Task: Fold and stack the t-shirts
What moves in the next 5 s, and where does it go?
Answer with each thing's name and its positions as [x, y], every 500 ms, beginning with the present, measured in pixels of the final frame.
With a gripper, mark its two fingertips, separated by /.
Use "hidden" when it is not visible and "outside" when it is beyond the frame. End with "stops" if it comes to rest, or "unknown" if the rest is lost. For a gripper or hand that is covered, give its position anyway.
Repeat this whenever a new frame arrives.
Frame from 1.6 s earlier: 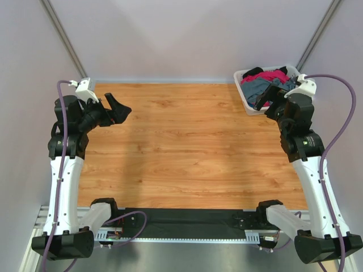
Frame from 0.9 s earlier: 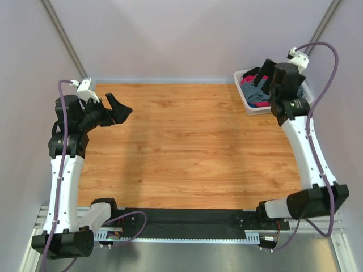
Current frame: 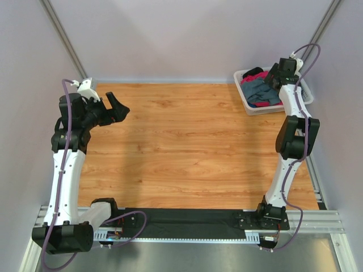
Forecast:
slate blue t-shirt: [265, 90] [267, 80] [269, 71] [236, 72] [168, 128] [166, 146] [174, 147] [174, 147] [174, 147] [174, 147] [175, 141]
robot's left gripper: [111, 112]/[128, 109] [112, 113]/[128, 109] [111, 113]/[128, 110] [115, 112]/[131, 111] [116, 111]/[132, 111] [119, 142]/[132, 133] [125, 169]/[136, 157] [126, 182]/[135, 171] [128, 187]/[136, 178] [132, 183]/[135, 180] [129, 162]/[129, 162]
robot's right gripper: [269, 82]/[280, 89] [273, 89]/[273, 89] [277, 53]/[277, 53] [237, 4]/[237, 4] [184, 61]/[184, 61] [219, 130]/[219, 130] [221, 130]/[221, 130] [221, 130]/[221, 130] [220, 130]/[220, 130] [220, 131]/[220, 131] [219, 127]/[219, 127]

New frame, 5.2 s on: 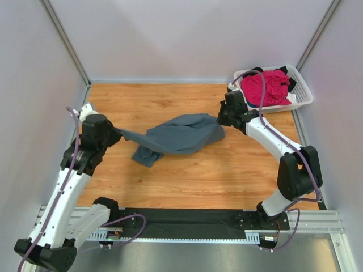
slate blue t-shirt: [175, 137] [158, 116] [151, 132] [168, 145] [183, 151] stops
robot's left gripper: [119, 130]/[119, 130] [71, 66]/[71, 66] [68, 51]/[68, 51] [170, 86]/[170, 86] [203, 94]/[220, 96] [129, 127]/[148, 123] [122, 186]/[135, 172] [119, 186]/[124, 173] [121, 180]/[125, 169] [123, 180]/[126, 174] [124, 176]/[124, 176]
robot's right gripper: [217, 120]/[217, 120] [213, 96]/[213, 96] [196, 119]/[196, 119] [217, 164]/[217, 164] [230, 160]/[247, 162] [203, 142]/[220, 142] [193, 140]/[209, 139] [194, 144]/[210, 143] [195, 143]/[211, 143] [195, 145]/[211, 143] [198, 139]/[213, 138]

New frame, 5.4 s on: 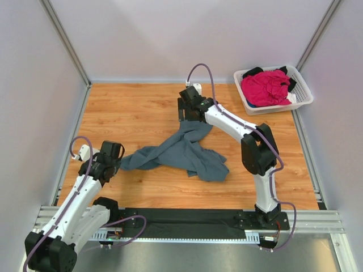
slate blue t-shirt: [183, 151] [181, 151] [180, 151] [179, 151] [169, 133] [149, 102] [139, 111] [148, 140] [158, 149] stops
robot's left gripper: [114, 163]/[114, 163] [107, 159]/[107, 159] [107, 160]/[107, 160] [106, 160]/[106, 160] [97, 131]/[97, 131] [56, 82]/[56, 82] [26, 90]/[26, 90] [81, 96]/[81, 96] [108, 106]/[108, 106] [101, 103]/[117, 99] [98, 121]/[115, 112]
robot's right gripper: [184, 118]/[198, 117] [179, 116]/[190, 115] [175, 122]/[186, 121] [177, 120]/[179, 120] [184, 99]/[184, 99] [223, 30]/[223, 30] [218, 37]/[218, 37] [219, 46]/[219, 46] [202, 92]/[202, 92] [187, 91]/[203, 85] [211, 111]/[227, 111]

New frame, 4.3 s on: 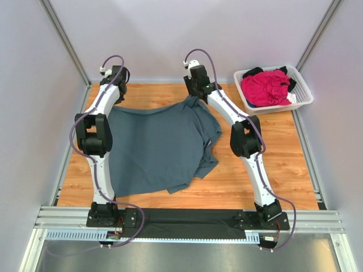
slate blue t-shirt: [158, 147] [158, 147] [158, 147] [158, 147] [160, 146] [163, 146] [164, 145] [164, 145] [164, 145] [164, 145] [168, 147]
robot's left gripper: [110, 104]/[110, 104] [96, 106]/[114, 99] [114, 162]/[129, 152] [116, 168]/[126, 159] [114, 172]/[123, 163] [111, 162]/[122, 152] [126, 160]/[138, 152] [125, 170]/[137, 162] [125, 173]/[136, 166] [126, 176]/[135, 169] [123, 176]/[131, 168]
robot's right gripper: [192, 91]/[198, 88] [202, 98]/[220, 97] [212, 132]/[226, 133] [219, 133]/[219, 133] [230, 121]/[231, 121] [225, 132]/[234, 133] [201, 167]/[210, 167] [199, 173]/[206, 172] [199, 175]/[206, 174] [205, 177]/[205, 177] [227, 185]/[227, 185]

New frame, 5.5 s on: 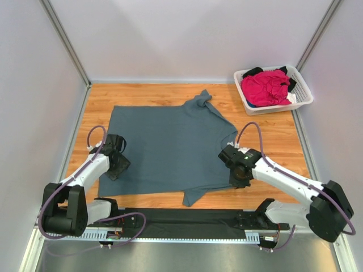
slate blue t-shirt: [170, 148] [172, 150] [172, 150] [172, 150] [172, 150] [174, 155] [178, 168] stops
robot's left gripper: [117, 177]/[125, 168] [112, 173]/[121, 164] [106, 136]/[117, 123] [104, 114]/[114, 106] [115, 126]/[122, 121] [118, 143]/[123, 139] [114, 169]/[119, 165] [110, 135]/[116, 132] [113, 133]/[120, 129] stops
robot's right gripper: [237, 187]/[237, 187] [234, 185]/[245, 187] [212, 129]/[232, 134] [206, 95]/[222, 101] [205, 114]/[214, 117] [212, 135]/[216, 136] [219, 166]/[223, 166] [218, 123]/[227, 126] [225, 129]/[232, 133] [223, 130]/[224, 131] [213, 106]/[213, 106]

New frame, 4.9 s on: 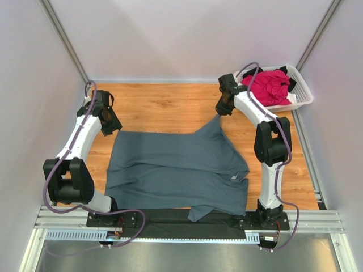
robot's left gripper: [113, 133]/[119, 129] [114, 132]/[120, 129] [118, 131]/[125, 128] [154, 115]/[164, 113] [189, 106]/[199, 105] [197, 112]/[207, 111] [201, 111]/[201, 111] [202, 109]/[202, 109] [201, 110]/[201, 110] [194, 114]/[194, 114] [177, 113]/[191, 111]
robot's right gripper: [220, 114]/[220, 114] [195, 110]/[205, 112] [210, 109]/[222, 111] [215, 119]/[221, 119] [222, 127]/[225, 127] [219, 123]/[224, 124] [216, 123]/[220, 123] [212, 117]/[216, 118] [213, 121]/[217, 122] [222, 120]/[222, 120] [221, 121]/[226, 122]

